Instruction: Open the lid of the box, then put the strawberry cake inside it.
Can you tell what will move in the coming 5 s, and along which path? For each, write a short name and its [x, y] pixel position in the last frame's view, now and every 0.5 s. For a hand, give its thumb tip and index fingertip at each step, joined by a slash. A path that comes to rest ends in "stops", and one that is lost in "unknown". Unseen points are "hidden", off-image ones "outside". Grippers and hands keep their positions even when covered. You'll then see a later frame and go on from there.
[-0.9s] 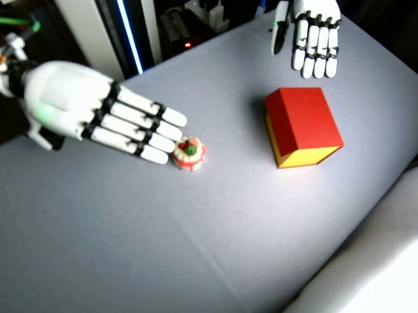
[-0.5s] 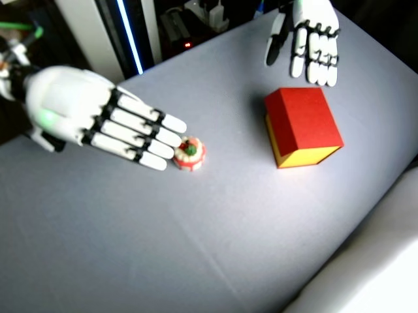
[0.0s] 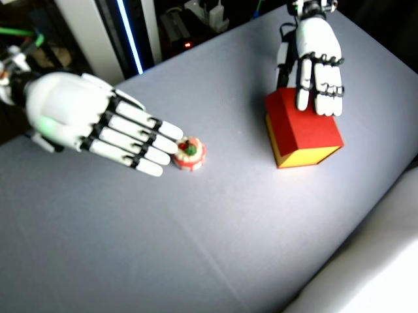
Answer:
yellow box with red lid: [303, 128] [304, 130] [305, 133] [311, 133] [324, 131] [325, 134] [316, 139] stops
small strawberry cake: [189, 153] [189, 153] [189, 153] [189, 153] [189, 153] [189, 153] [189, 153] [189, 153] hidden hidden [274, 129]
left white robot hand: [144, 110]/[182, 136] [144, 111]/[181, 137] [143, 112]/[180, 138] [142, 113]/[179, 139] [141, 114]/[178, 140] [141, 115]/[177, 142] [148, 115]/[186, 138] [165, 128]/[205, 145] [180, 142]/[210, 154] [201, 135]/[228, 142] [251, 118]/[280, 119]
right white robot hand: [280, 93]/[301, 109] [282, 95]/[314, 112] [284, 97]/[327, 114] [305, 86]/[362, 102] [341, 78]/[398, 82] [364, 76]/[417, 66] [328, 69]/[373, 68] [292, 54]/[320, 65] [279, 46]/[297, 63] [272, 46]/[284, 65] [262, 49]/[270, 71]

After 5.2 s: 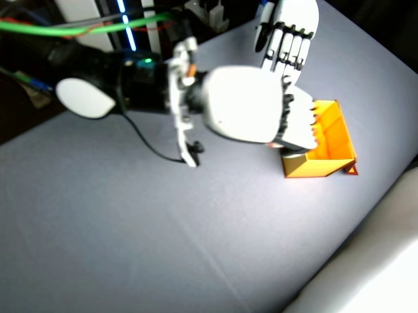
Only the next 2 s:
small strawberry cake: [274, 129] [298, 125] [318, 126] [316, 145] [315, 149]
left white robot hand: [276, 112]/[306, 109] [301, 111]/[329, 105] [323, 111]/[352, 103] [326, 109]/[373, 105] [315, 98]/[376, 98]
right white robot hand: [257, 52]/[264, 74] [251, 56]/[256, 79] [245, 59]/[250, 84] stops

